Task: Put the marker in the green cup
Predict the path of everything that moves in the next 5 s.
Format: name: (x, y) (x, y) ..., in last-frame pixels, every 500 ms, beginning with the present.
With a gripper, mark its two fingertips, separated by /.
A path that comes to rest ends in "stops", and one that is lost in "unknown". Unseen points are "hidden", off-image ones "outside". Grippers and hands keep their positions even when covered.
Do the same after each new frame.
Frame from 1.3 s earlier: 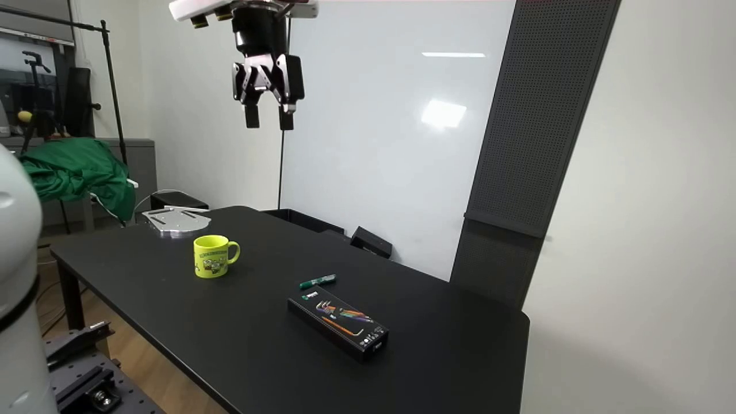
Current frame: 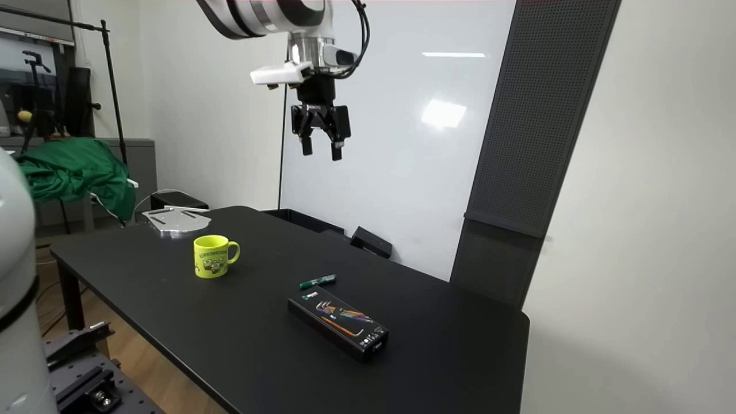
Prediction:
gripper: (337, 159)/(310, 155) (356, 169)/(339, 165) (357, 169)/(341, 165) (357, 172)/(341, 167) (355, 188)/(342, 183) (347, 213)/(336, 206) (337, 228)/(328, 222) (337, 243)/(326, 235) (346, 255)/(332, 245) (339, 266)/(325, 255) (338, 273)/(324, 262)

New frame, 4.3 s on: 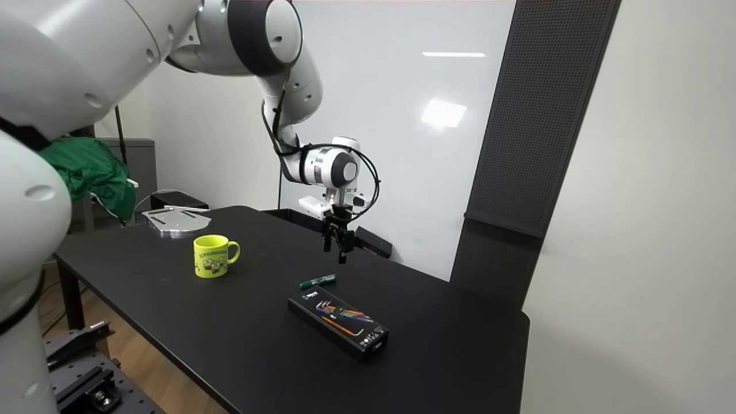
green marker: (317, 282) (317, 282) (317, 282) (317, 282) (317, 281) (315, 274) (304, 264) (285, 251) (276, 241) (264, 237) (242, 233)
gripper: (342, 263)/(328, 252) (338, 272)/(324, 261) (338, 273)/(323, 262) (332, 284)/(318, 274) (328, 285)/(321, 279) (327, 272)/(324, 270) (315, 266)/(311, 264) (295, 253)/(292, 251) (285, 243)/(280, 241) (275, 241)/(270, 239) (246, 238)/(241, 236)

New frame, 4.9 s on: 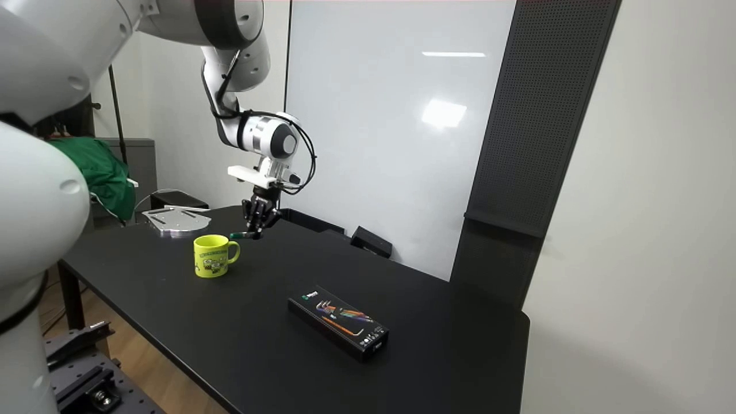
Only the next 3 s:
green marker: (245, 235) (234, 227) (241, 221) (223, 207) (217, 205) (215, 219) (214, 232)
gripper: (256, 239)/(251, 237) (241, 235)/(238, 231) (249, 230)/(247, 227) (226, 218)/(226, 215) (219, 216)/(219, 214) (208, 224)/(209, 222) (208, 231)/(209, 227)

